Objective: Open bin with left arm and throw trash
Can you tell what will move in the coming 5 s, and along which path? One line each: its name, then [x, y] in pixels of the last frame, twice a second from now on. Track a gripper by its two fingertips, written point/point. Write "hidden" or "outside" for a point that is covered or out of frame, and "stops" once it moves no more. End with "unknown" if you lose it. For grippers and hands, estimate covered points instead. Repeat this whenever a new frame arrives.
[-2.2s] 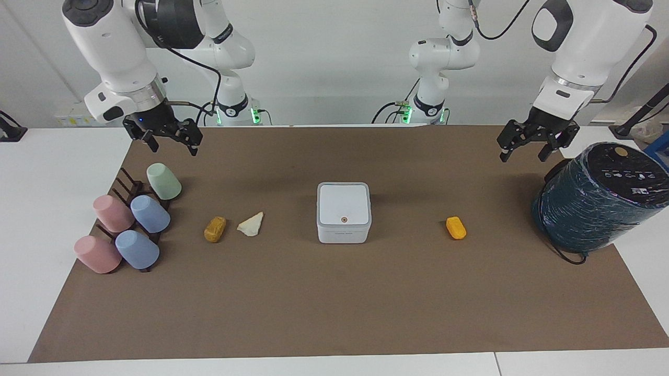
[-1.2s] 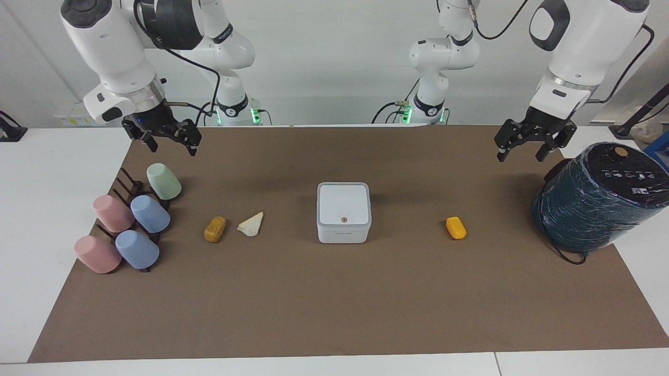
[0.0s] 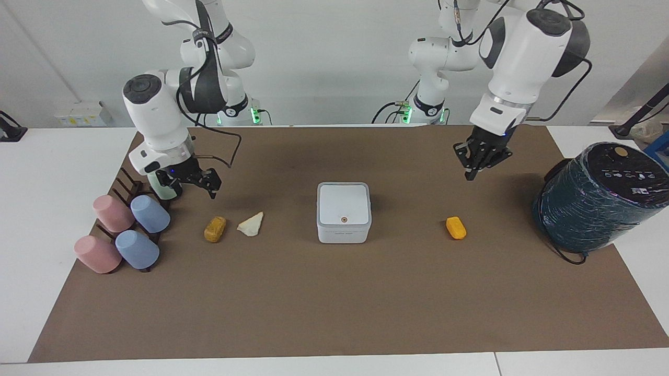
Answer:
golden brown food piece: [214, 229] [214, 229] [214, 229] [214, 229] [214, 230] [246, 216] [294, 203] [316, 208] [329, 213] stops
yellow-orange food piece: [456, 228] [456, 228] [456, 228] [456, 228] [456, 228] [456, 228] [456, 228] [456, 228] [456, 228] [456, 228] [433, 224]
robot's left gripper: [457, 183]/[458, 183] [393, 204]/[393, 204] [357, 208]/[357, 208] [343, 219]/[343, 219] [356, 211]/[356, 211] [430, 209]/[430, 209] [449, 221]/[469, 215] [447, 220]/[473, 212] [441, 225]/[464, 219] [449, 227]/[460, 225] [426, 219]/[439, 218]
robot's right gripper: [183, 202]/[214, 204] [191, 219]/[220, 221] [196, 225]/[225, 227] [209, 230]/[221, 231] [211, 229]/[223, 230] [241, 215]/[253, 217] [290, 203]/[303, 204] [321, 202]/[334, 202] [317, 199]/[346, 200] [275, 208]/[305, 213] [233, 215]/[258, 225]

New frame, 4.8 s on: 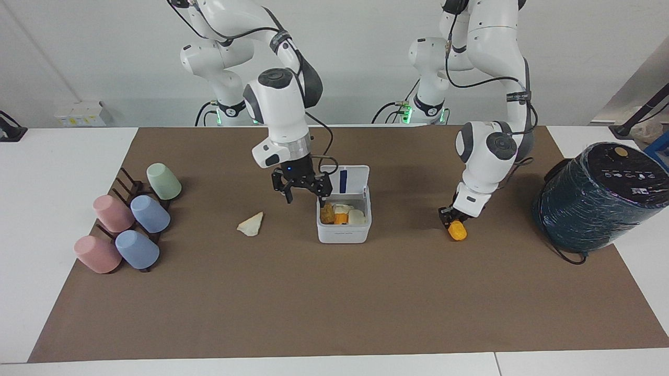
cream wedge-shaped scrap: [251, 225] [251, 225] [251, 225] [252, 225] [260, 227] [280, 222] [317, 213] [333, 209] stops
yellow-orange food piece: [457, 229] [390, 215] [353, 208] [338, 217] stops
robot's left gripper: [443, 223]/[456, 222] [377, 210]/[390, 209] [343, 203]/[361, 202] [368, 190]/[399, 186] [521, 161]/[553, 156] [523, 138]/[559, 135] [494, 146]/[530, 144] [489, 148]/[524, 146] [489, 149]/[524, 147] [491, 149]/[525, 147] [493, 153]/[528, 151]
robot's right gripper: [240, 214]/[267, 223] [240, 210]/[264, 219] [247, 212]/[270, 219] [255, 217]/[263, 219] [267, 218]/[269, 219] [288, 212]/[290, 212] [327, 201]/[329, 201] [335, 195]/[345, 196] [328, 189]/[356, 192] [289, 189]/[319, 192] [214, 171]/[246, 175]

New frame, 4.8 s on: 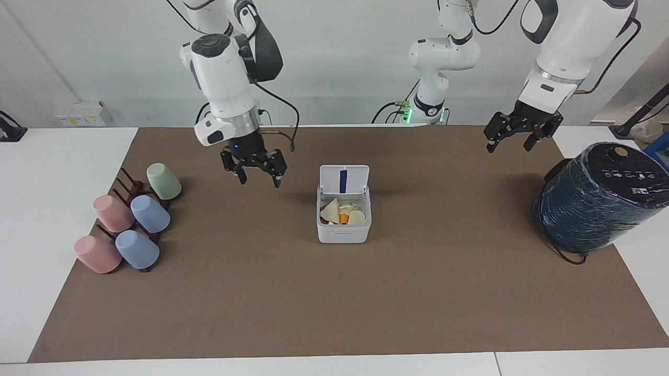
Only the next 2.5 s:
robot's left gripper: [493, 150]/[527, 147] [496, 162]/[531, 159] [497, 169]/[533, 166] stops
robot's right gripper: [246, 183]/[278, 186] [185, 158]/[219, 163] [171, 145]/[206, 150] [160, 144]/[195, 150] stops

